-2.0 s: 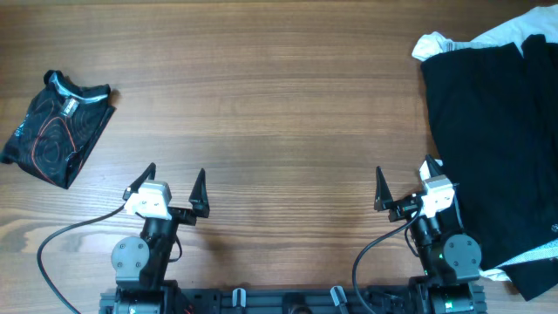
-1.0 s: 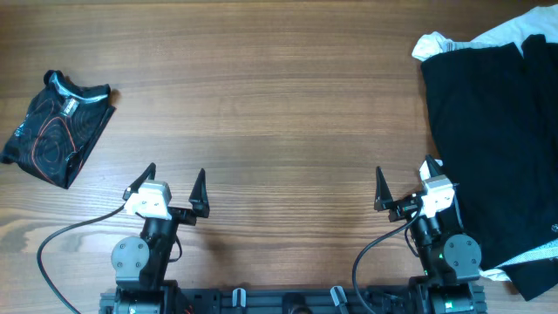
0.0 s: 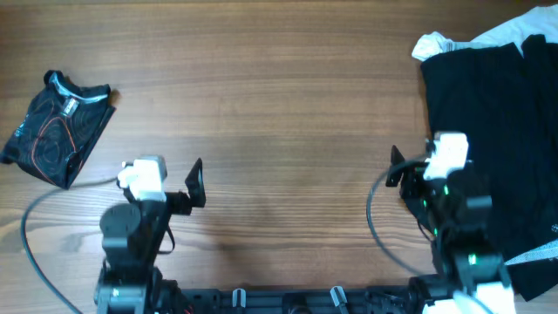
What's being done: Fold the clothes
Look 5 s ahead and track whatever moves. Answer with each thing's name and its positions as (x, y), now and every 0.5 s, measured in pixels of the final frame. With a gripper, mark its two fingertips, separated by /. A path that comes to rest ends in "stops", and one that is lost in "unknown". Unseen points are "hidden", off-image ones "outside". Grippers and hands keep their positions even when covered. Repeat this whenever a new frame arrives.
black shorts: (499, 147) (499, 147) (499, 147) (499, 147) (492, 145) (457, 136) (422, 127) (401, 123) (398, 122) (378, 121) (281, 110)
robot's left gripper: (152, 158)/(198, 161) (158, 148)/(201, 147) (158, 148)/(201, 147) (158, 147)/(201, 147) (158, 147)/(201, 147) (157, 145)/(201, 145) (157, 144)/(201, 144) (170, 138)/(212, 142) (265, 167)/(298, 166) (322, 197)/(323, 197) (161, 85)/(165, 82)
robot's right gripper: (395, 147)/(444, 148) (417, 135)/(454, 142) (448, 150)/(448, 150) (435, 142)/(457, 149) (437, 145)/(459, 153) (447, 136)/(447, 136) (360, 99)/(361, 99) (300, 101)/(337, 99) (386, 116)/(423, 131) stops

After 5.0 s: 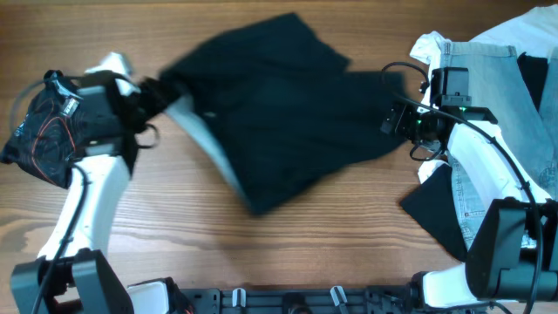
black shorts: (281, 110) (246, 112) (246, 111) (249, 113) (241, 121) (250, 123) (272, 121) (272, 126) (262, 132) stops
robot's left gripper: (161, 85)/(165, 82) (186, 198)/(218, 172) (212, 232)/(235, 196) (221, 213)/(221, 211) (188, 228)/(188, 227) (187, 228)/(187, 228) (173, 173)/(173, 173) (158, 147)/(158, 147) (148, 148)/(148, 148) (134, 166)/(146, 147) (163, 190)/(193, 164)
robot's right gripper: (386, 119)/(423, 134) (373, 129)/(404, 144) (371, 128)/(400, 147) (371, 128)/(400, 147) (359, 156)/(389, 175) (360, 161)/(360, 162) (409, 119)/(410, 119) (398, 68)/(398, 68) (352, 60)/(353, 60) (336, 52)/(353, 51) (343, 93)/(361, 94)

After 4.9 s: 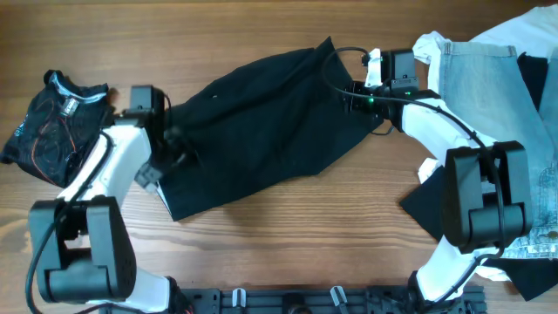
black shorts: (263, 130) (269, 129) (246, 143) (237, 157) (277, 170) (281, 169) (270, 185) (250, 159) (230, 134) (196, 113) (103, 113)
robot's left gripper: (155, 178)/(185, 149) (186, 177)/(187, 177) (155, 170)/(155, 169) (166, 136)/(166, 135) (264, 151)/(268, 150) (233, 94)/(258, 88) (210, 170)/(235, 162) (224, 134)/(260, 131) (250, 159)/(269, 162) (136, 80)/(136, 80) (8, 114)/(38, 83)
robot's right gripper: (342, 91)/(360, 93) (337, 98)/(353, 99) (257, 140)/(265, 136) (240, 153)/(248, 151) (321, 158)/(333, 158) (333, 119)/(355, 118) (322, 165)/(343, 163) (327, 120)/(362, 115) (325, 125)/(362, 120) (333, 119)/(374, 115) (334, 121)/(376, 117)

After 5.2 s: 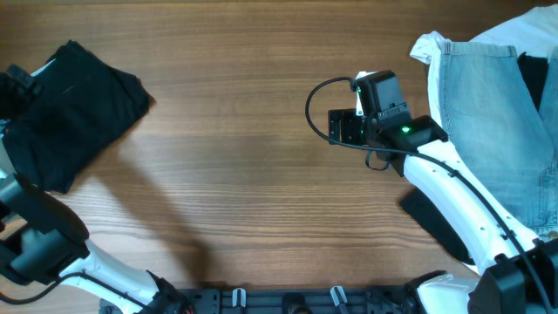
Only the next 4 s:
robot's left gripper: (6, 117)/(37, 84) (163, 93)/(206, 86) (144, 146)/(193, 140) (126, 194)/(179, 191) (126, 195)/(180, 192) (126, 195)/(180, 192) (126, 195)/(180, 192) (135, 172)/(182, 168) (142, 168)/(186, 166)
robot's right gripper: (333, 120)/(376, 116) (348, 99)/(388, 103) (387, 139)/(435, 140) (387, 159)/(434, 160) (390, 162)/(438, 156) (379, 167)/(427, 157) stops

